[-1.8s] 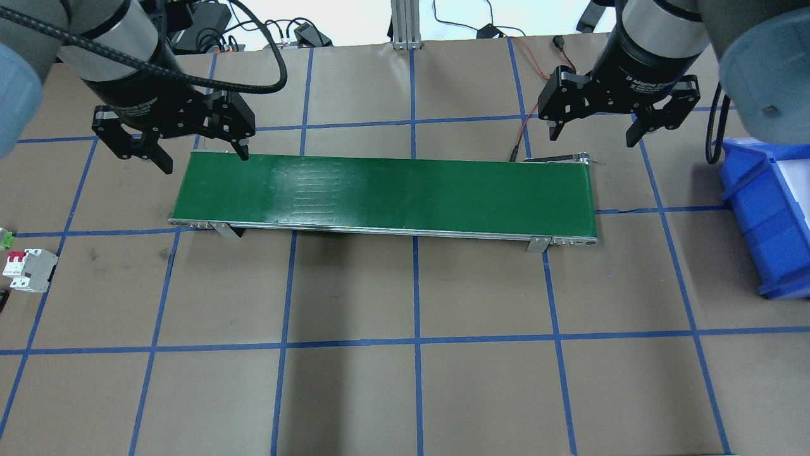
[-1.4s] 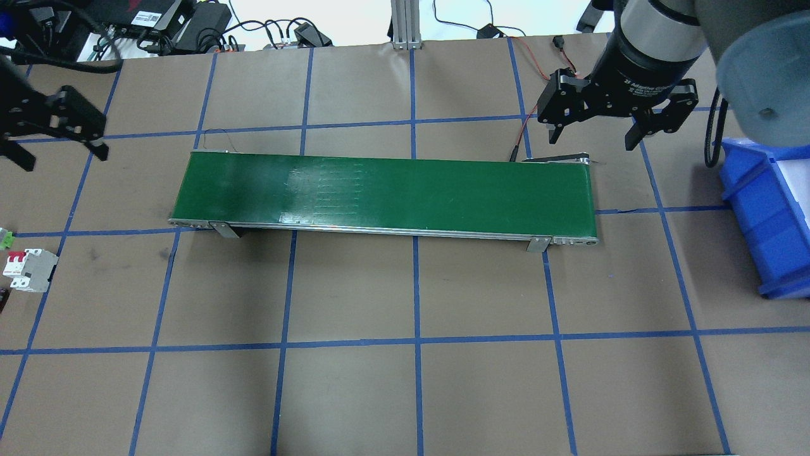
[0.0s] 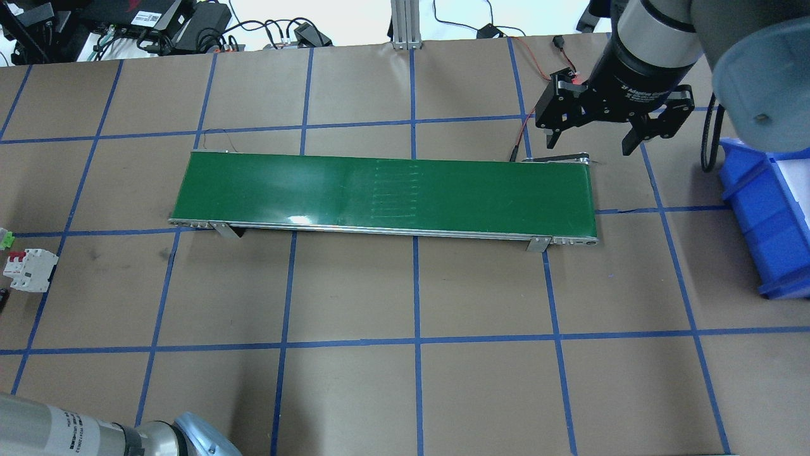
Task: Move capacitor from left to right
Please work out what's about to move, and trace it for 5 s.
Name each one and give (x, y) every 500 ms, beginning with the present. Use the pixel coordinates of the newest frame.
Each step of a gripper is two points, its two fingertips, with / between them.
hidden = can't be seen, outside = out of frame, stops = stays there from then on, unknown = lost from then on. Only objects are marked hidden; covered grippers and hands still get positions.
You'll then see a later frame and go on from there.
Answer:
dark cylindrical capacitor: (1, 300) (1, 300) (1, 300) (1, 300) (1, 300) (1, 299) (1, 298) hidden hidden hidden (197, 174)
robot's left gripper: outside outside outside outside outside/(4, 300) outside/(5, 302) outside outside outside (36, 214)/(52, 214) (160, 181)/(177, 179)

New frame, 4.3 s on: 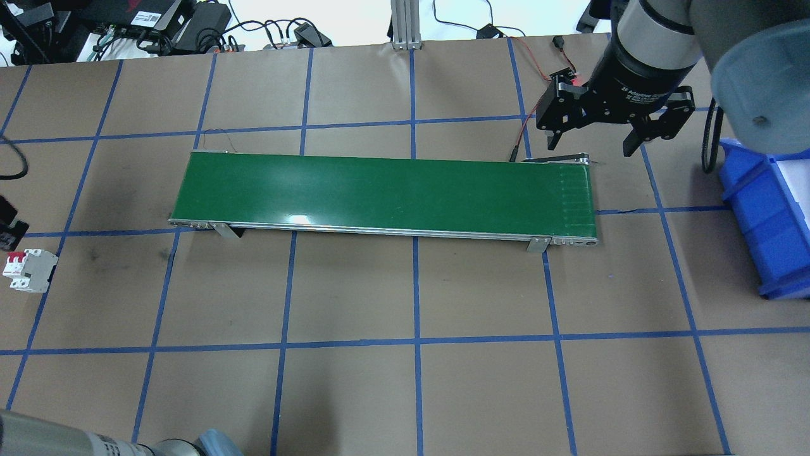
dark cylindrical capacitor: hidden hidden (205, 169) (227, 157) (233, 160) (236, 171) (248, 176) (267, 178) (282, 179) (303, 179) (325, 180)
robot's left gripper: outside/(11, 247) (112, 189)/(130, 188) (197, 171)/(214, 169) (220, 154)/(236, 154) (228, 152)/(243, 153) (232, 169)/(247, 169) (232, 172)/(247, 172) (212, 160)/(249, 158) (189, 162)/(244, 155) (207, 150)/(272, 142) (210, 145)/(278, 138)
robot's right gripper: (554, 144)/(623, 149) (554, 144)/(622, 149) (554, 144)/(622, 149) (554, 144)/(623, 149) (554, 144)/(623, 150) (554, 144)/(622, 150) (554, 144)/(623, 149) (554, 145)/(623, 150) (554, 145)/(623, 150) (537, 160)/(598, 165) (516, 168)/(566, 173)

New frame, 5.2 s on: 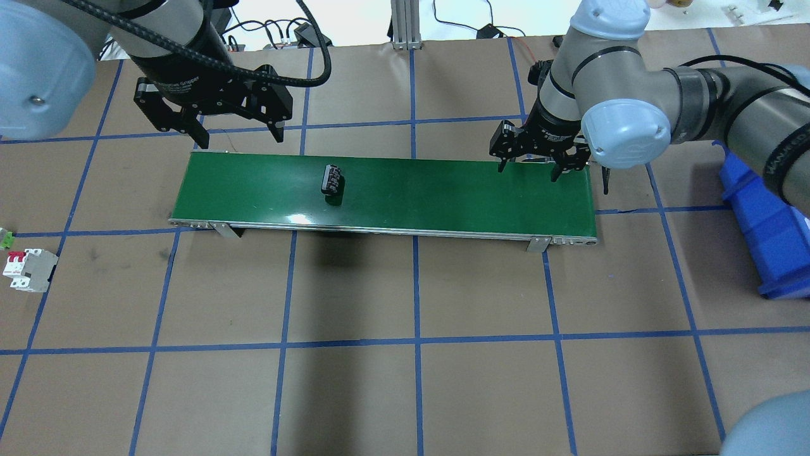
dark cylindrical capacitor: (332, 180) (352, 181) (373, 181) (396, 183) (419, 183) (441, 184) (465, 184) (489, 186) (512, 186) (529, 183) (558, 174)
robot's right gripper: (509, 167)/(558, 175) (482, 176)/(526, 184) (485, 179)/(528, 185) (490, 180)/(534, 185) (491, 181)/(535, 186) (488, 178)/(532, 182) (485, 173)/(528, 178) (480, 171)/(524, 177) (494, 173)/(538, 175) (511, 181)/(542, 182) (530, 174)/(548, 175)

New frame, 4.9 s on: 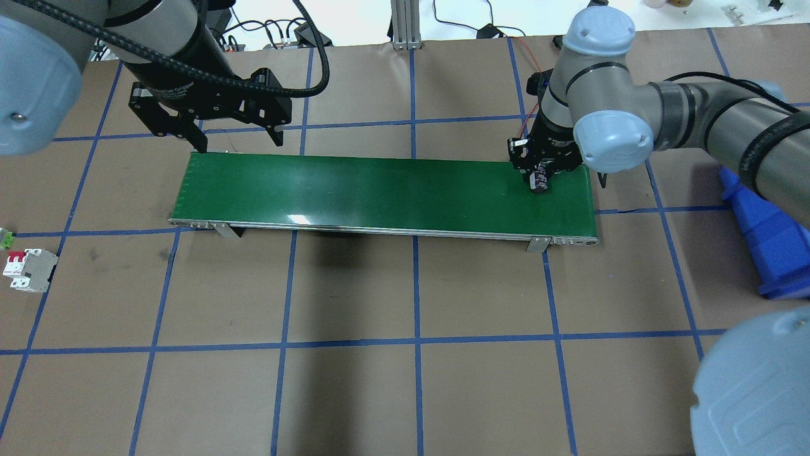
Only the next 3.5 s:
dark cylindrical capacitor: (539, 179) (639, 154) hidden hidden hidden hidden hidden hidden
robot's right gripper: (525, 180)/(543, 181) (597, 147)/(616, 146) (731, 145)/(749, 138) (797, 162)/outside (802, 175)/outside (796, 142)/outside (663, 118)/(728, 107) (545, 143)/(613, 135)

